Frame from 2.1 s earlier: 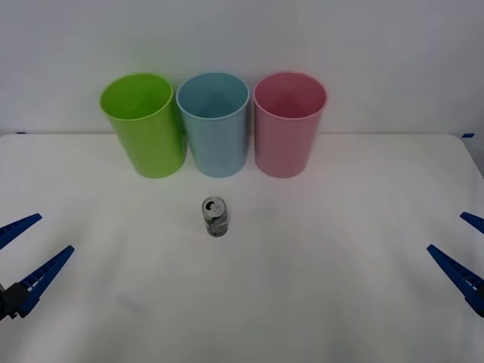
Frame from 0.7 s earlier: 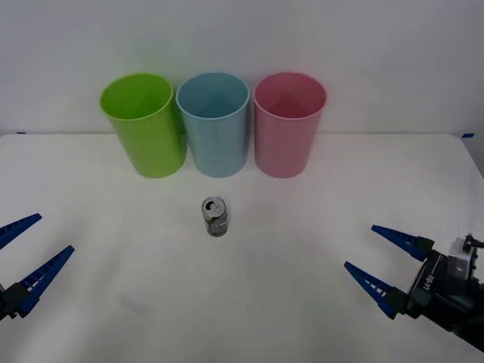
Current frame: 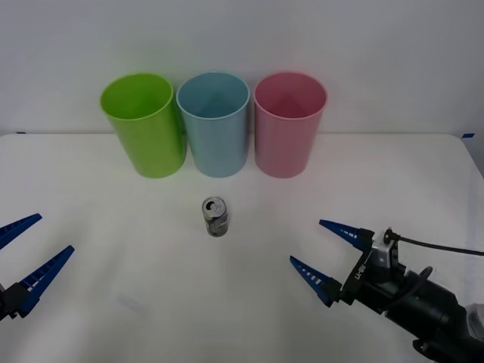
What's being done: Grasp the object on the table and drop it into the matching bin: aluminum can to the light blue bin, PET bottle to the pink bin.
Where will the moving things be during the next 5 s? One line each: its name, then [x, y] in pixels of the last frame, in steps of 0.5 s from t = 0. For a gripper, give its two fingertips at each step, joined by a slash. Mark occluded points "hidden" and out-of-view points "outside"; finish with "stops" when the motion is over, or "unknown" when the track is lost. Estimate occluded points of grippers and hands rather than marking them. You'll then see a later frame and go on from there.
aluminum can: [215, 216] [215, 216] [215, 216] [215, 216] [215, 216] [215, 216] [215, 216] [213, 218] [217, 215] [229, 207] [242, 195]
robot's right gripper: [294, 255]/[321, 223] [272, 251]/[299, 216] [250, 239]/[277, 209] [227, 231]/[255, 203] [210, 230]/[238, 201] [193, 229]/[222, 199] [190, 228]/[220, 199] [201, 217]/[210, 208] [206, 210]/[209, 208] [218, 200]/[220, 197] [230, 186]/[232, 184]

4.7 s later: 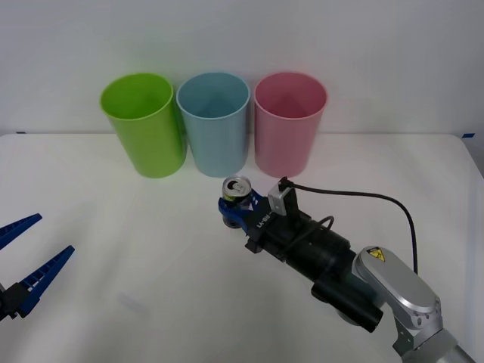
aluminum can: [236, 202] [247, 187] [250, 153] [233, 111] [216, 70] [229, 62] [236, 59] [227, 67] [217, 70] [211, 74] [214, 90]
robot's right gripper: [223, 194]/[225, 192] [235, 176]/[238, 175] [236, 139]/[239, 137] [221, 87]/[224, 85] [205, 57]/[208, 56] [228, 42]/[231, 42] [231, 48]/[234, 47] [223, 57]/[226, 56] [211, 61]/[214, 60] [205, 64]/[208, 63] [197, 66]/[221, 58]

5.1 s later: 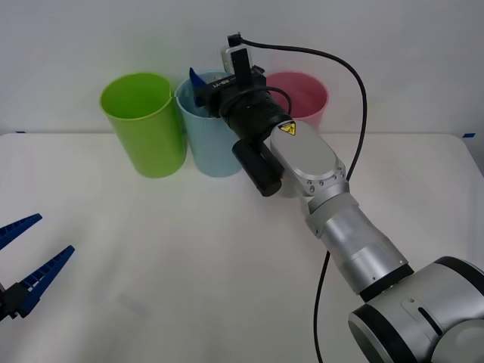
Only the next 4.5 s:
robot's right gripper: [192, 67]/[225, 56] [173, 69]/[218, 52] [150, 89]/[197, 67] [205, 145]/[246, 116] [252, 187]/[287, 153] [293, 219]/[326, 181] [322, 255]/[353, 214] [338, 279]/[367, 237] [342, 280]/[372, 239] [360, 285]/[392, 247]

